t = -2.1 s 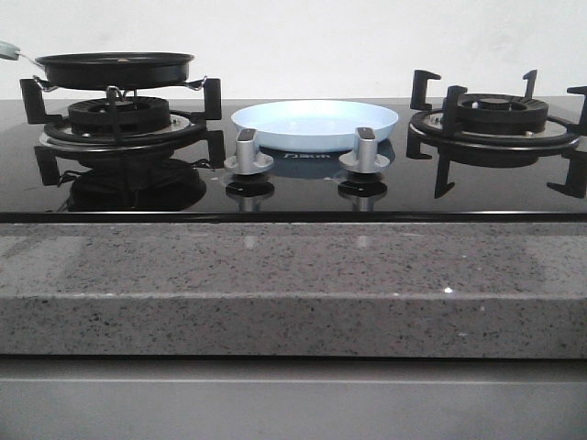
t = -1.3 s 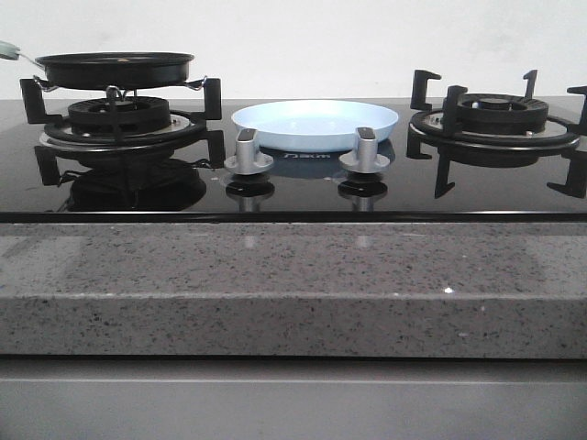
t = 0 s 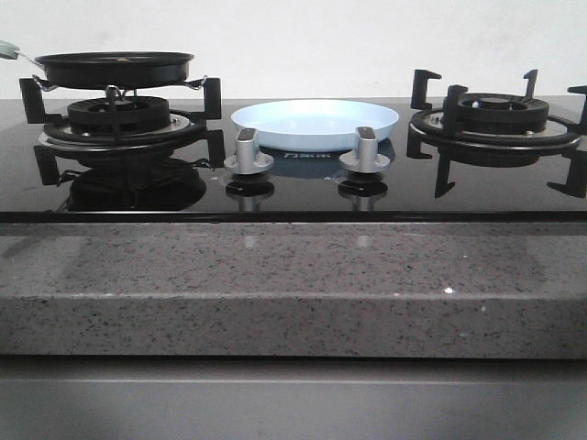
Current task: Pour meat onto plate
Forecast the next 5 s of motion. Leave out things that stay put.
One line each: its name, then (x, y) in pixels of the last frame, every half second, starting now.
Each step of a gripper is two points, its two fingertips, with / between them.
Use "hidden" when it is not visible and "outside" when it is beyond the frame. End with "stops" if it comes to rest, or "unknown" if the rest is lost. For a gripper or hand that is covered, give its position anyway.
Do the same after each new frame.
light blue plate: (315, 125) (315, 125) (315, 125) (315, 125) (315, 125) (315, 125) (315, 127) (316, 130) (317, 69) (313, 91) (300, 130)
robot's right gripper: outside outside outside (504, 18)/(545, 22) (421, 58)/(452, 60) (388, 90)/(416, 91) (385, 119)/(412, 119) (393, 118)/(396, 118) (399, 55)/(401, 55) (404, 75)/(407, 75) (400, 99)/(403, 100)

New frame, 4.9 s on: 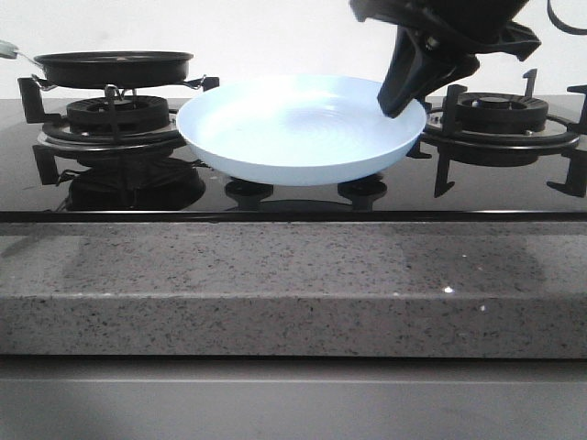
black frying pan: (114, 70) (114, 70) (114, 70) (114, 70) (114, 70) (114, 70) (114, 70) (117, 60) (135, 14) (209, 20) (265, 9)
brown meat slices: (120, 65) (120, 65) (120, 65) (120, 65) (120, 65) (120, 65) (120, 65) (120, 65) hidden (236, 42) (268, 29)

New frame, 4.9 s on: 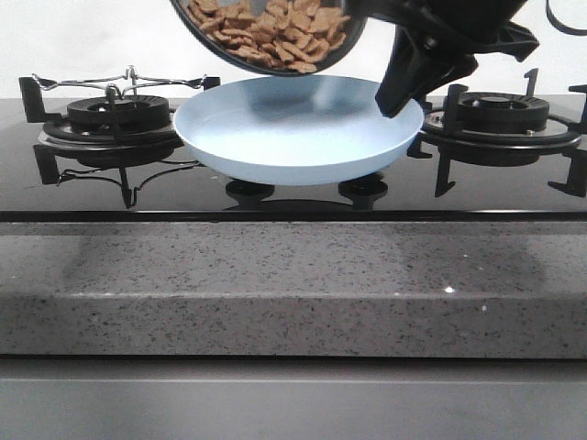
black frying pan: (268, 11) (254, 2) (255, 2) (247, 3) (218, 3) (153, 0) (135, 24) (117, 48) (120, 63) (124, 69) (124, 70)
brown meat slices: (271, 32) (257, 19) (283, 129) stops

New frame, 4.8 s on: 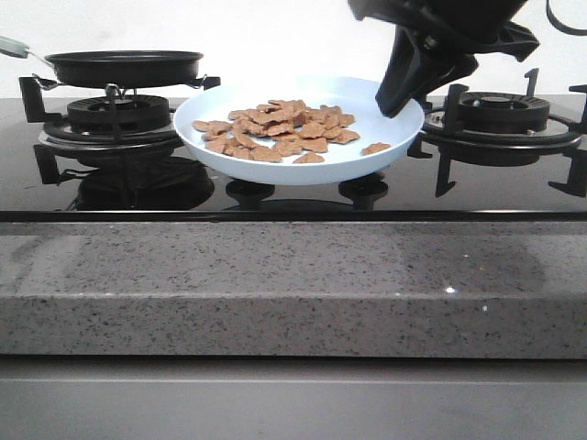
light blue plate: (299, 130) (299, 130) (299, 130) (299, 130) (311, 96) (316, 73) (313, 88) (311, 111) (310, 129) stops
brown meat slices: (283, 131) (283, 131) (283, 131) (283, 131) (293, 97) (300, 74) (299, 88) (299, 111) (298, 128) stops
robot's right gripper: (399, 99)/(402, 100) (399, 99)/(402, 100) (399, 99)/(402, 100) (399, 99)/(402, 100) (402, 85)/(405, 86) (417, 38)/(420, 39) (389, 103)/(391, 104) (382, 84)/(408, 90) outside outside outside

